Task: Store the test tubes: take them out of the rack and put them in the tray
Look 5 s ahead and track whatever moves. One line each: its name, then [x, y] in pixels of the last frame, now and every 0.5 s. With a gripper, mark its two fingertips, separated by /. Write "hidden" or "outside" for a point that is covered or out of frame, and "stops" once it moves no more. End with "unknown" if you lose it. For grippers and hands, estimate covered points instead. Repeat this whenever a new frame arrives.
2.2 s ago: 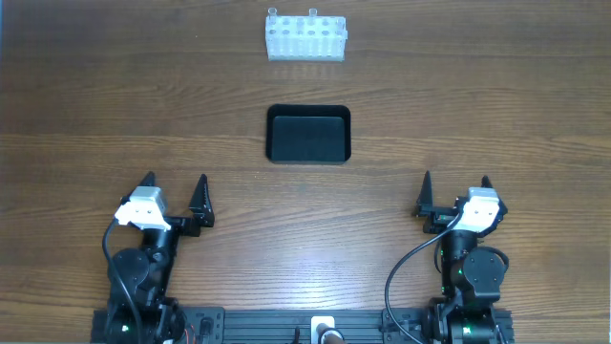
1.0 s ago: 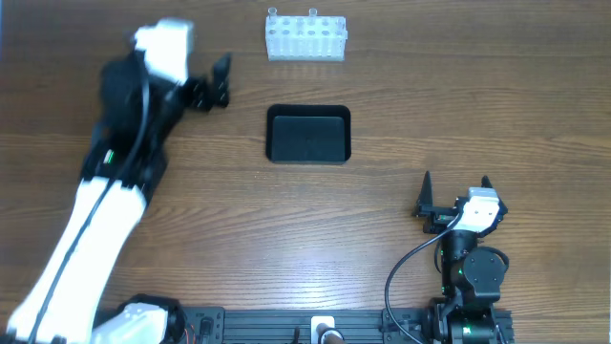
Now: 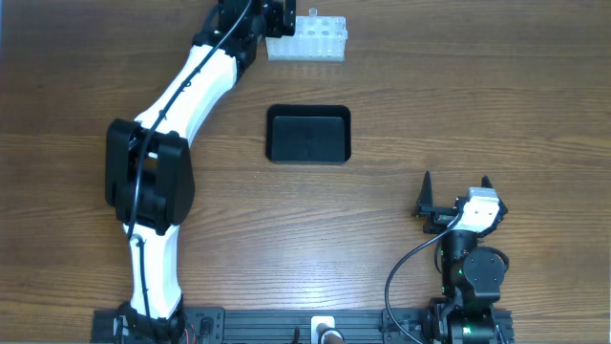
clear test tube: hidden hidden hidden hidden hidden hidden hidden hidden [284, 113] [284, 122] [284, 131]
robot's left gripper: outside/[290, 2] [247, 10]/[287, 11] [253, 8]/[285, 9] [265, 7]/[285, 8] [270, 7]/[281, 7] [273, 7]/[278, 7] [275, 9]/[279, 9] outside [284, 81]/[289, 82] [285, 102]/[290, 102] [280, 111]/[288, 111]

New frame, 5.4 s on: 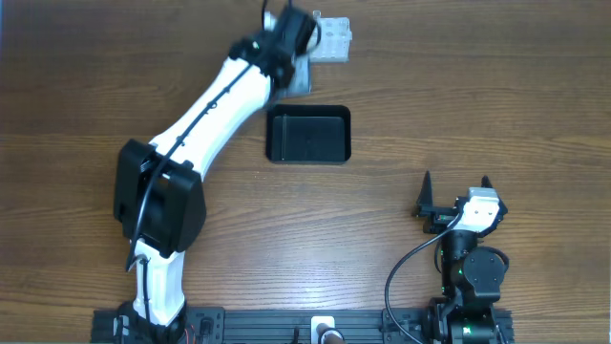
clear test tube: hidden hidden hidden hidden hidden hidden hidden hidden [300, 117] [297, 123] [293, 127]
robot's left gripper: [273, 79]/[300, 77] outside [290, 17]/[319, 15] [290, 18]/[316, 17] [298, 22]/[310, 21] [304, 21]/[309, 21] outside [297, 53]/[303, 53] [299, 95]/[305, 95] [296, 103]/[301, 102] [292, 105]/[297, 105]

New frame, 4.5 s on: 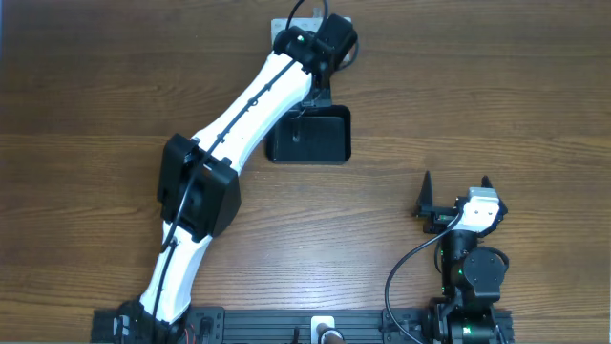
clear test tube: [297, 123] [293, 127] [292, 133] stops
robot's left gripper: [296, 103]/[301, 102] [292, 105]/[297, 105] [284, 112]/[299, 111] [287, 20]/[328, 17] [190, 8]/[238, 1] [131, 134]/[186, 136] [143, 162]/[197, 168] [155, 171]/[205, 177] stops

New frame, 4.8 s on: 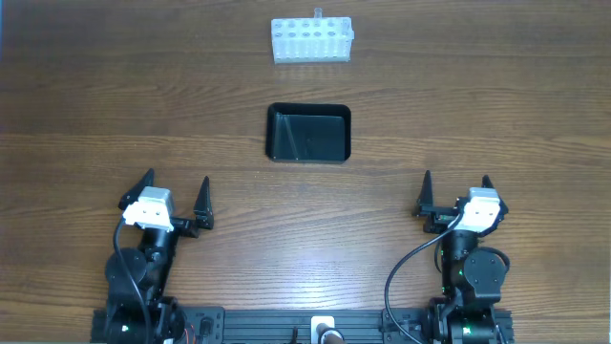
robot's right gripper: [430, 172]/[483, 177] [437, 155]/[492, 161] [380, 92]/[432, 85] [303, 47]/[351, 42] [284, 11]/[329, 11] [296, 14]/[333, 16] [307, 13]/[323, 14] [312, 14]/[322, 14] [315, 14]/[320, 14] [316, 14]/[319, 14] outside

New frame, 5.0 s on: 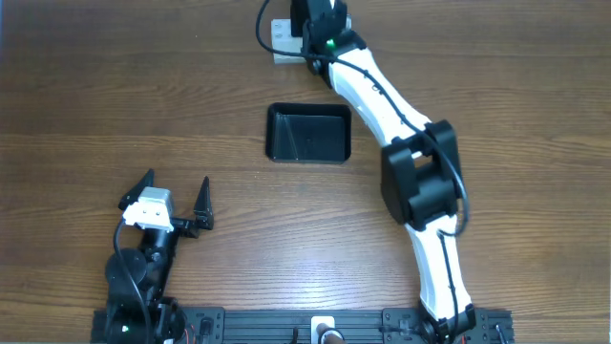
clear test tube: hidden hidden [315, 99] [307, 120] [300, 131] [299, 135] [302, 136] stops
robot's right gripper: outside outside [313, 66]/[315, 66] [303, 96]/[305, 96] [299, 105]/[301, 105] [293, 109]/[305, 109] [285, 79]/[313, 78] [325, 3]/[362, 0] [327, 21]/[358, 18] [338, 23]/[358, 23] [344, 24]/[352, 24]

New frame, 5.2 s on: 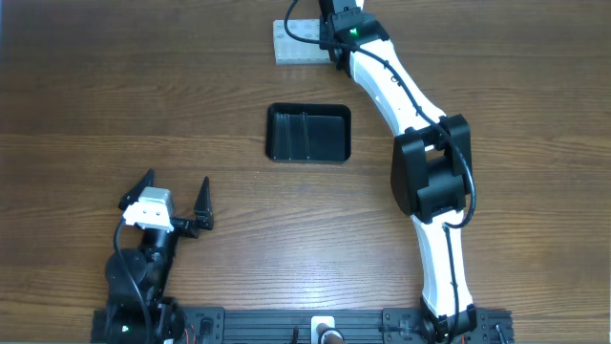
clear test tube: hidden hidden hidden hidden [320, 134] [324, 138] [335, 141] stops
robot's right gripper: [345, 24]/[350, 24] [346, 21]/[349, 21] outside [314, 86]/[317, 86] [316, 108]/[320, 108] [313, 118]/[324, 118] [326, 53]/[359, 53] outside [430, 117]/[488, 119] [428, 162]/[482, 166] [436, 172]/[489, 179]

